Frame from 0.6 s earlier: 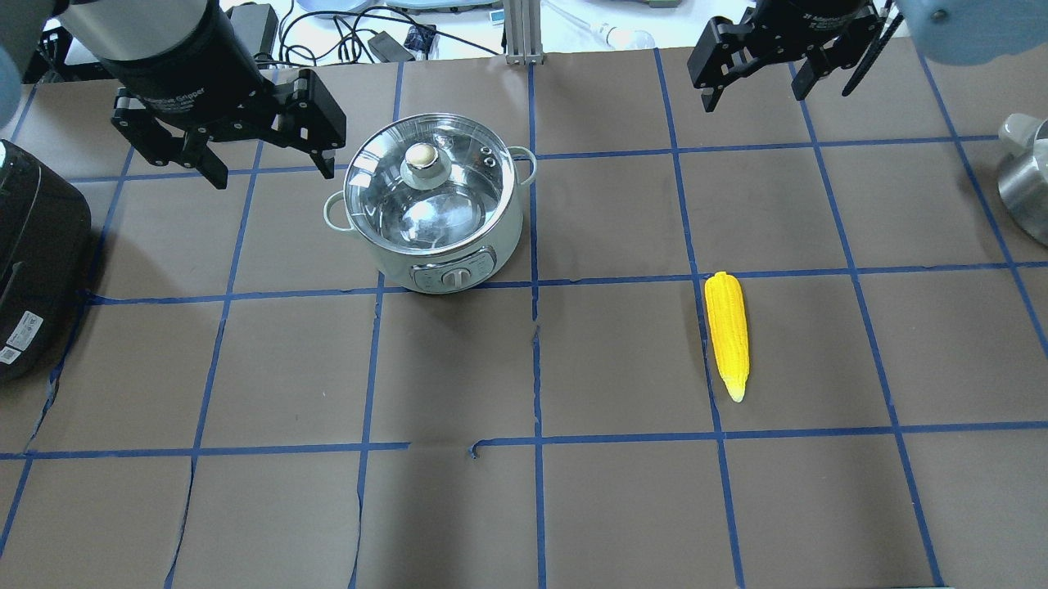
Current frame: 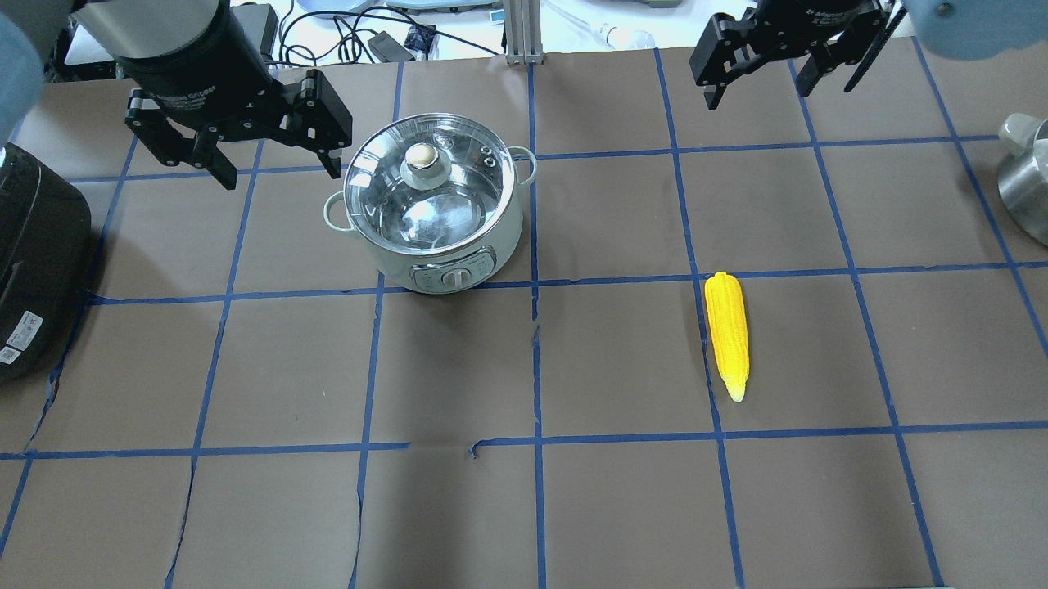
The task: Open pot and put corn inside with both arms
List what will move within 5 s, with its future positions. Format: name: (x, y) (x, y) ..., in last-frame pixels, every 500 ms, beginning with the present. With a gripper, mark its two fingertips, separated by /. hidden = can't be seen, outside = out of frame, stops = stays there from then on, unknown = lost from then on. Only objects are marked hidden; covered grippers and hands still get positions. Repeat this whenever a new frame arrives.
glass pot lid: (429, 182) (429, 182) (429, 182) (429, 182) (433, 183) (440, 185) (367, 133) (245, 171) (232, 212) (237, 254) (239, 272)
yellow corn cob: (727, 334) (727, 334) (727, 334) (727, 334) (727, 334) (727, 334) (727, 334) (726, 325) (631, 243) (521, 149) (460, 127)
robot's left gripper: (237, 181)/(333, 171) (254, 165)/(346, 153) (309, 131)/(386, 119) (367, 142)/(431, 133) (390, 157)/(448, 151) (419, 164)/(452, 161) (347, 112)/(383, 109) (210, 148)/(243, 151) (206, 227)/(234, 233) (218, 250)/(246, 257) (182, 216)/(234, 227)
robot's right gripper: (712, 103)/(795, 92) (713, 126)/(794, 117) (705, 179)/(781, 172) (700, 230)/(770, 225) (713, 287)/(776, 287) (705, 311)/(764, 312) (702, 314)/(758, 315) (709, 302)/(737, 302) (656, 208)/(680, 208) (517, 84)/(544, 87) (433, 101)/(458, 104)

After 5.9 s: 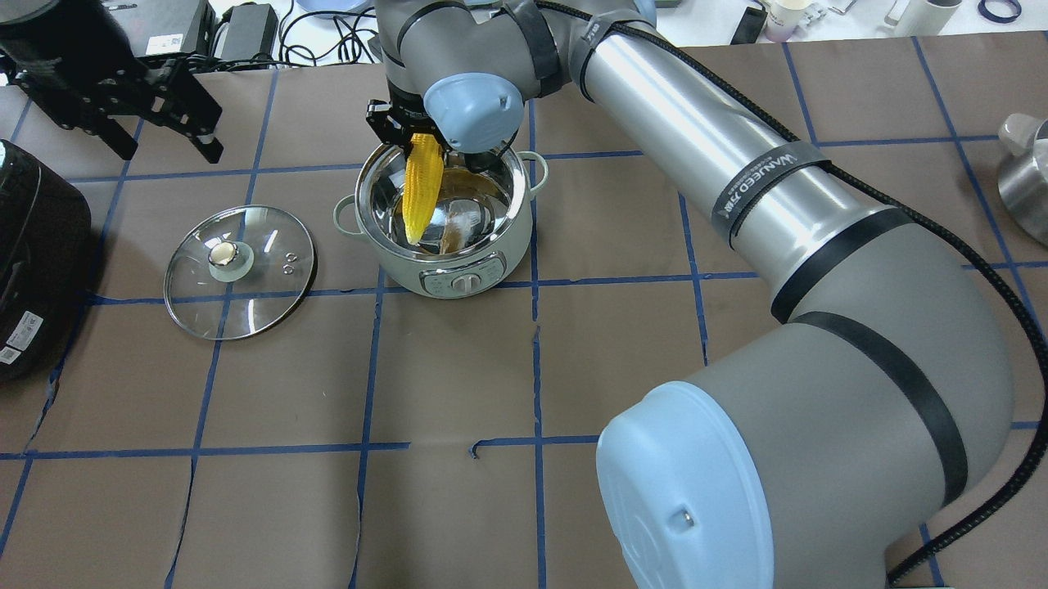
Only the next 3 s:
yellow corn cob: (421, 185) (432, 199) stops
robot's left gripper: (135, 155)/(214, 158) (211, 154)/(299, 151) stops
robot's right gripper: (412, 156)/(444, 159) (396, 142)/(458, 151) (488, 104)/(556, 106) (645, 116)/(722, 112) (699, 141)/(789, 133) (706, 129)/(797, 120) (708, 133)/(799, 124)

